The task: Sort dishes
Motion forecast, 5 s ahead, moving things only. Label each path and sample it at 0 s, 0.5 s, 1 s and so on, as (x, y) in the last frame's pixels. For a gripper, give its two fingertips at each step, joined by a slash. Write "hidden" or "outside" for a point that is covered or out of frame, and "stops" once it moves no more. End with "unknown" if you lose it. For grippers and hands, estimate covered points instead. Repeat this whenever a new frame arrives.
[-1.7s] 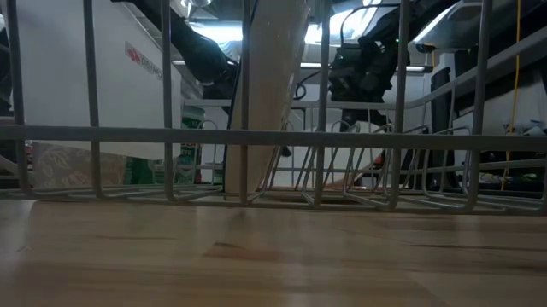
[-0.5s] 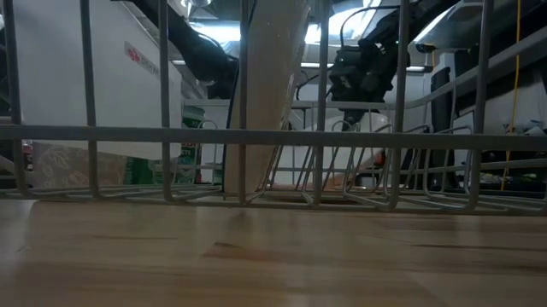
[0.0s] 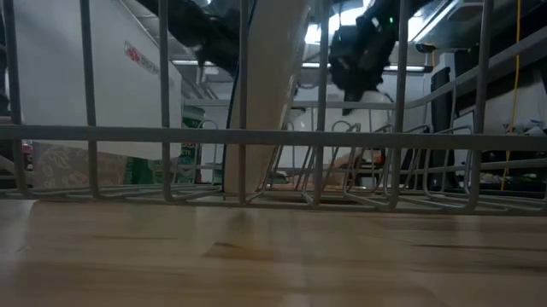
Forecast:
white plate: (325, 127) (328, 67) (316, 21) (310, 5) (321, 3) (353, 6) (438, 25) (458, 40) (459, 49) (445, 53) (441, 54)
white cutting board: (101, 75) (101, 75) (101, 75) (101, 75) (101, 75) (101, 75) (101, 75) (101, 75) (101, 75) (101, 75) (90, 73)
left gripper: (265, 107)/(284, 98) (262, 85)/(279, 74) (261, 77)/(278, 64) (261, 78)/(278, 65) (261, 80)/(278, 67) (261, 81)/(278, 68) (261, 80)/(278, 68) (261, 77)/(278, 65) (261, 75)/(278, 62) (261, 75)/(278, 62) (253, 69)/(270, 56)
right gripper: (344, 115)/(356, 104) (353, 56)/(382, 49) outside outside outside outside outside (455, 18)/(473, 9) (449, 29)/(468, 21) (426, 39)/(446, 31) (421, 22)/(440, 17)

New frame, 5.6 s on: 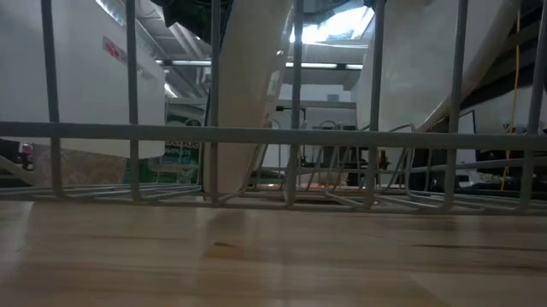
white plate: (436, 56) (432, 58) (432, 58) (432, 58) (432, 59) (431, 59) (429, 60) (428, 60) (427, 60) (422, 60) (410, 71)
left gripper: (244, 61)/(261, 49) (244, 60)/(261, 47) (244, 58)/(261, 45) (235, 47)/(252, 34) (208, 68)/(220, 61) (174, 87)/(185, 82) outside outside outside outside outside
right gripper: (415, 2)/(432, 0) (413, 4)/(430, 0) (410, 5)/(427, 0) (410, 5)/(427, 0) (408, 9)/(426, 2) (406, 13)/(423, 5) (404, 15)/(422, 7) (403, 17)/(420, 9) (402, 19)/(419, 11) (396, 18)/(415, 10) outside

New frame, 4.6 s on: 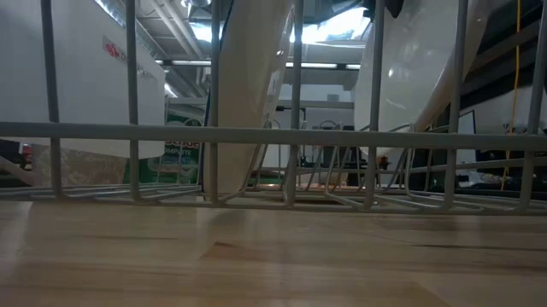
white plate: (421, 60) (414, 73) (445, 78) (454, 81) stops
gray wire dish rack: (261, 126) (262, 126) (275, 123) (281, 121) stops
cream plate with blue rim: (246, 84) (250, 84) (281, 84) (291, 84) stops
right gripper: (395, 18)/(415, 9) outside outside outside outside outside outside outside outside (330, 108)/(360, 117) (324, 152)/(357, 158)

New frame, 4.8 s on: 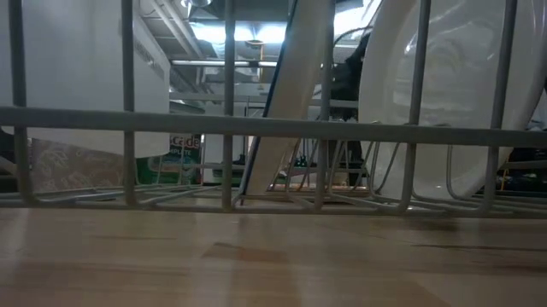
right gripper: (325, 149)/(357, 155) (324, 157)/(356, 162) (322, 164)/(355, 167) (315, 163)/(350, 168) (307, 162)/(345, 169) (305, 163)/(342, 170) (304, 173)/(343, 179) (303, 176)/(344, 184) stops

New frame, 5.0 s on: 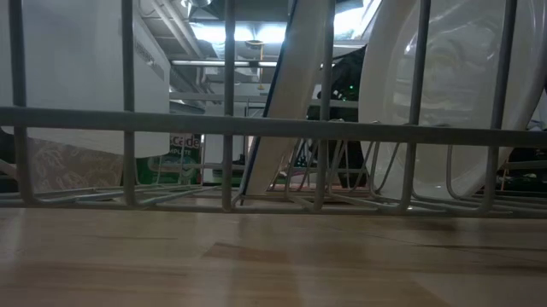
white plate: (452, 84) (456, 82) (459, 81) stops
orange patterned plate: (289, 182) (282, 182) (276, 182) (269, 182) (264, 181) (259, 180) (255, 179) (253, 179) (251, 177) stops
right gripper: (301, 175)/(344, 186) (300, 173)/(342, 185) (299, 172)/(340, 184) (297, 171)/(338, 183) (296, 169)/(336, 183) (295, 168)/(335, 183) stops

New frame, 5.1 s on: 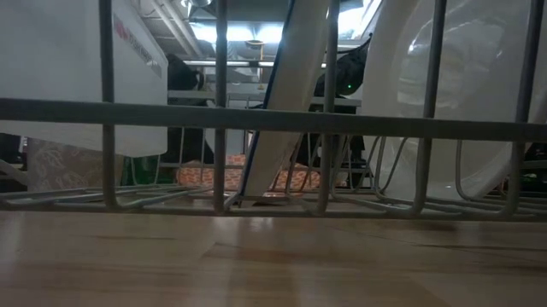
orange patterned plate: (251, 174) (258, 167) (274, 159) (288, 150) (294, 126) (292, 95) (290, 58) (294, 22) (307, 3) (331, 14) (343, 29)
left gripper: (179, 182)/(213, 163) (188, 169)/(227, 156) (200, 146)/(233, 133) (244, 118)/(261, 107) (253, 99)/(266, 93) (252, 73)/(264, 68) (231, 48)/(245, 39) (189, 33)/(207, 16) (171, 27)/(196, 3) (192, 38)/(235, 8) (208, 49)/(267, 16)
right gripper: (293, 165)/(332, 182) (295, 145)/(327, 162) (286, 122)/(310, 132) (286, 96)/(303, 102) (292, 73)/(308, 78) (298, 43)/(313, 47) (301, 21)/(316, 26) outside outside outside outside

